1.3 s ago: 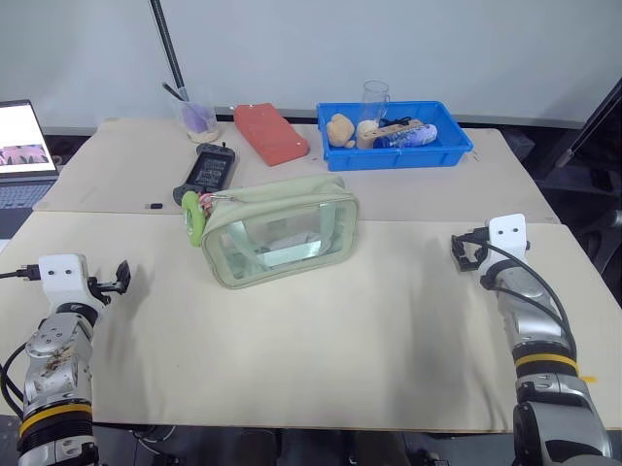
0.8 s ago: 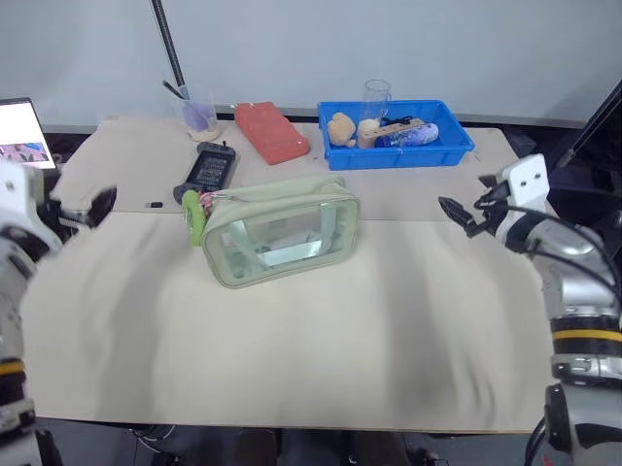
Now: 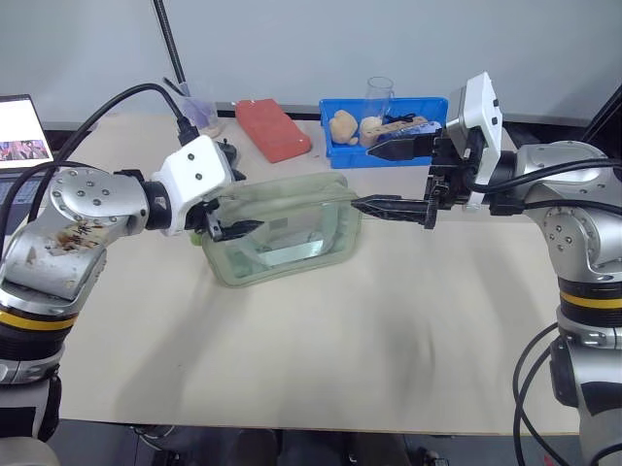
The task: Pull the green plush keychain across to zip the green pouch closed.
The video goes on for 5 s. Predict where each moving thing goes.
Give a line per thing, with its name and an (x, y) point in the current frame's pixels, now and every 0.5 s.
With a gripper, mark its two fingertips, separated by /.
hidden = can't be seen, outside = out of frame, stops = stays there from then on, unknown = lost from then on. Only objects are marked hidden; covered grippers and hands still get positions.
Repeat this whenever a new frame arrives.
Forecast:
green zip pouch with clear window: (280, 231) (290, 226) (298, 240) (306, 252) (307, 254) (307, 254) (304, 254) (300, 254) (296, 253) stops
green plush keychain: (194, 217) hidden hidden hidden (220, 222) (220, 222) (217, 219) (214, 215) (211, 211) (224, 206) (244, 208)
left gripper: (264, 222)/(246, 178) (264, 205)/(259, 194) (269, 216)/(267, 211) (276, 246)/(277, 222) (264, 250)/(256, 196) (271, 265)/(262, 205) (257, 257)/(249, 212) (236, 242)/(230, 216) (215, 227)/(211, 219) (219, 215)/(209, 197) (229, 210)/(211, 180)
right gripper: (350, 203)/(365, 152) (357, 204)/(373, 153) (360, 222)/(374, 170) (364, 234)/(376, 183) (380, 268)/(389, 219) (378, 265)/(389, 243) (374, 260)/(384, 246) (370, 257)/(380, 245) (366, 254)/(376, 244) stops

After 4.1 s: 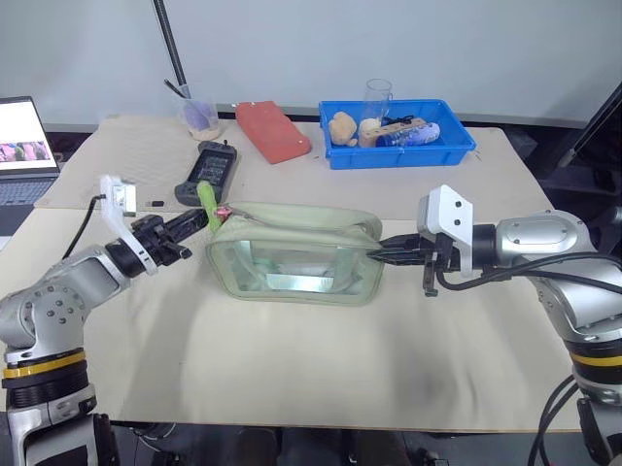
green plush keychain: (208, 205) (228, 207) (248, 208) (264, 210) (266, 210) (264, 207) (265, 205) (268, 205) (298, 181) (370, 178) (400, 219)
left gripper: (212, 218)/(208, 211) (221, 214)/(210, 194) (231, 209)/(211, 177) (231, 227)/(208, 185) (232, 245)/(223, 230) (231, 250)/(227, 247) (233, 248)/(229, 245) stops
right gripper: (365, 254)/(375, 244) (365, 255)/(374, 244) (364, 255)/(373, 245) (363, 255)/(372, 246) (363, 257)/(372, 247) (342, 220)/(353, 190) (291, 202)/(309, 170) (269, 204)/(286, 184) (302, 178)/(310, 169) (374, 177)/(378, 172) (401, 219)/(405, 215)

